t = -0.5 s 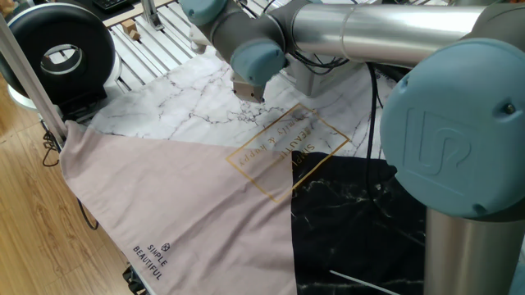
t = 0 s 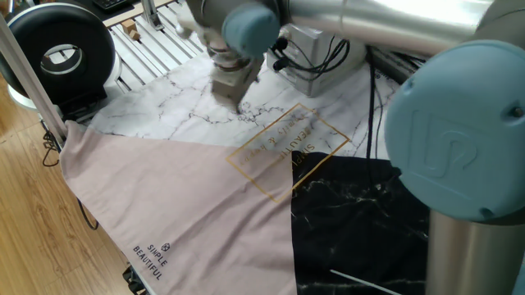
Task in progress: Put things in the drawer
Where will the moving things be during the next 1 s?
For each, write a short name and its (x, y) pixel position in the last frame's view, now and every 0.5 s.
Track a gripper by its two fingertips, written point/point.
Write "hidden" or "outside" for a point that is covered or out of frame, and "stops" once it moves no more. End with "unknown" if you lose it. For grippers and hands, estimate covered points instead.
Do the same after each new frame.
gripper: (240, 106)/(254, 85) (221, 111)/(235, 100) (225, 99)/(227, 97)

